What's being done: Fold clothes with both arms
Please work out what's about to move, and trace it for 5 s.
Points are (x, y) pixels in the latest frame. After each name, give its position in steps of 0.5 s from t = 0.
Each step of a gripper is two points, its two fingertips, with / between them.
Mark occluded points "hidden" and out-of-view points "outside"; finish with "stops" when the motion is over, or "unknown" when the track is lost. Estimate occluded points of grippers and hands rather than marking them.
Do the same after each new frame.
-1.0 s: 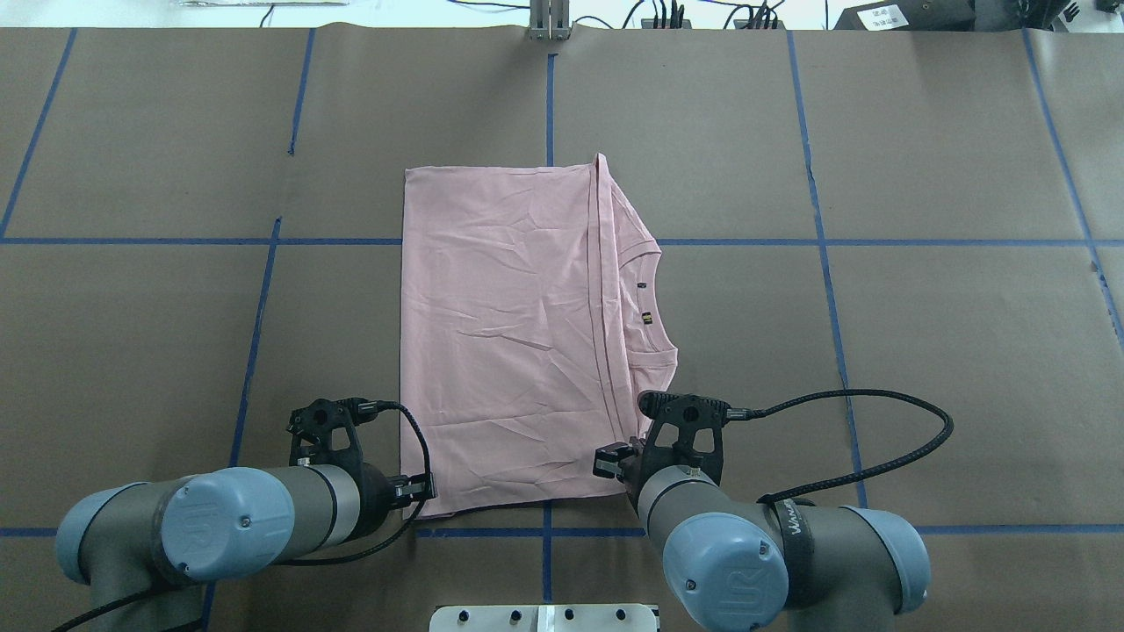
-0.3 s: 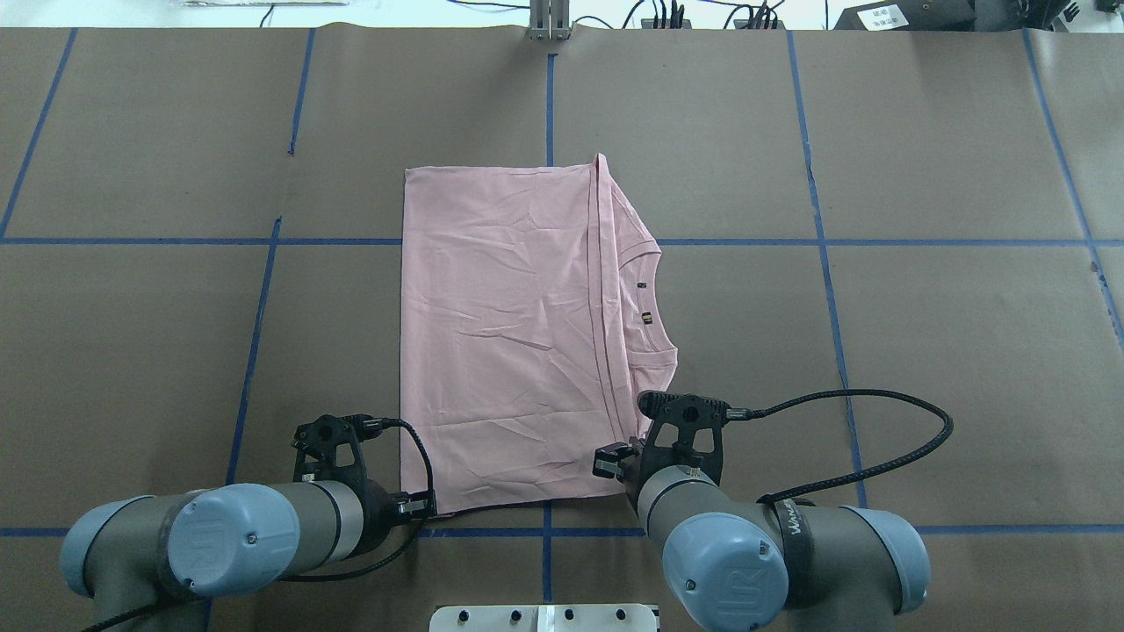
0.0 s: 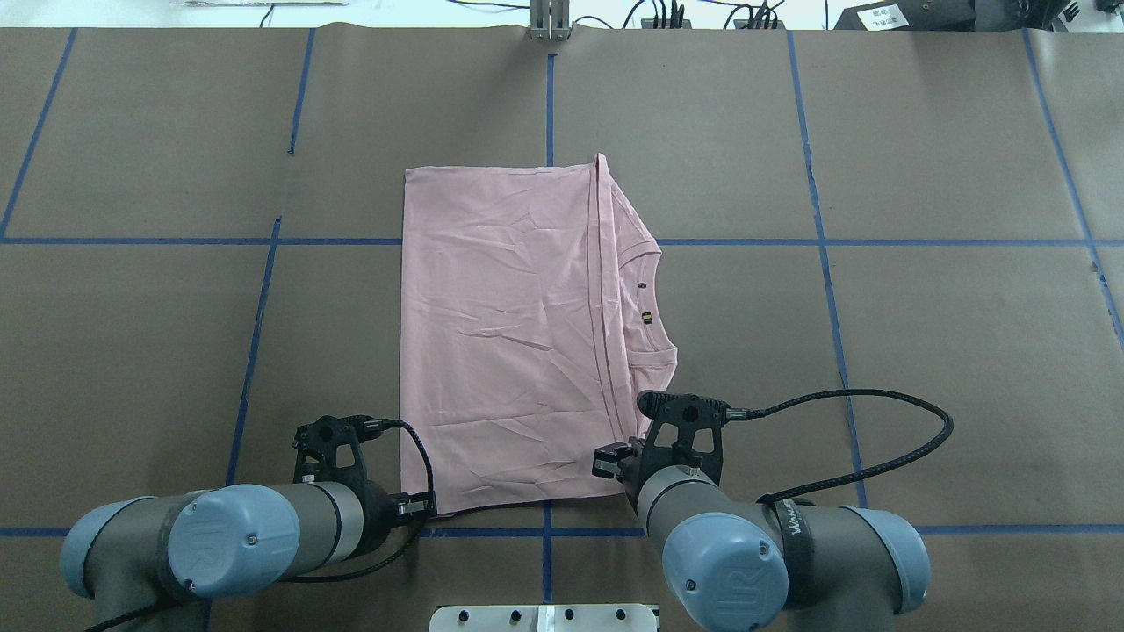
pink shirt: (529, 337) (529, 337) (534, 359) (543, 395) (551, 427) (560, 427) (562, 398) (562, 377) (561, 363) stops
robot's left gripper: (403, 507)/(430, 503) (409, 519)/(431, 516) (418, 517)/(419, 517) (415, 522)/(415, 522) (416, 552)/(417, 552) (416, 499)/(417, 499) (426, 391)/(427, 391) (437, 329)/(438, 329) (413, 232)/(424, 233) (361, 179)/(414, 188) (347, 175)/(412, 189)
robot's right gripper: (632, 445)/(635, 446) (631, 445)/(634, 446) (630, 445)/(633, 446) (633, 451)/(636, 451) (665, 502)/(670, 502) (665, 491)/(669, 491) (658, 397)/(662, 397) (650, 335)/(654, 336) (632, 240)/(647, 241) (645, 162)/(701, 163) (655, 157)/(720, 158)

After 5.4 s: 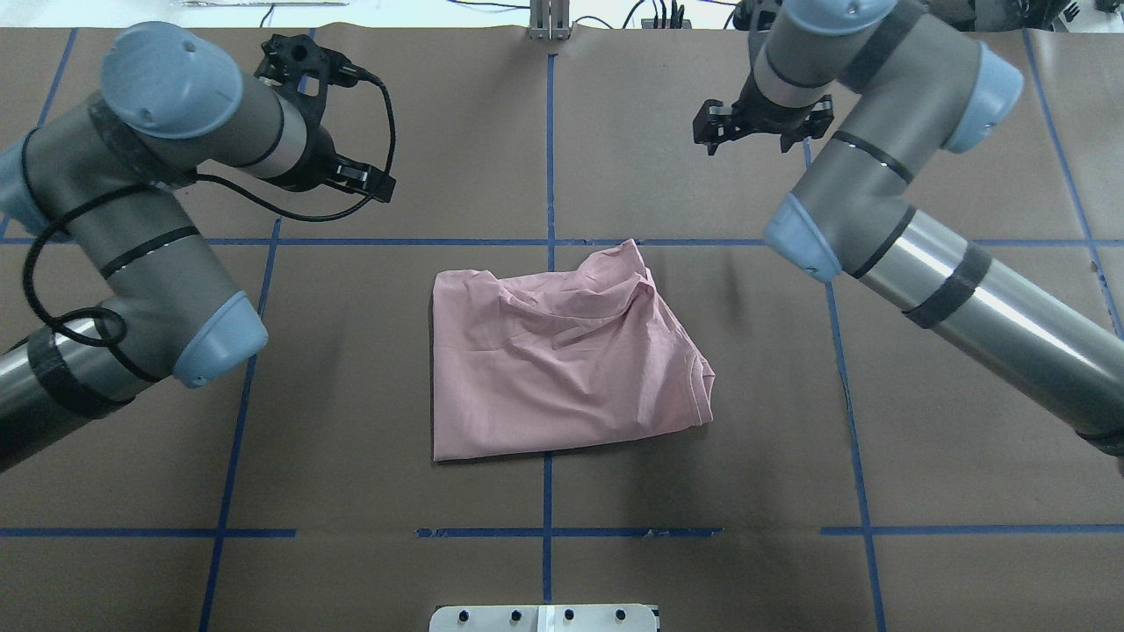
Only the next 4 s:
robot's left gripper: (311, 172)/(376, 193) (128, 118)/(191, 159) outside outside outside outside outside outside outside
robot's right gripper: (717, 149)/(784, 146) (945, 139)/(1015, 118) outside outside outside outside stops

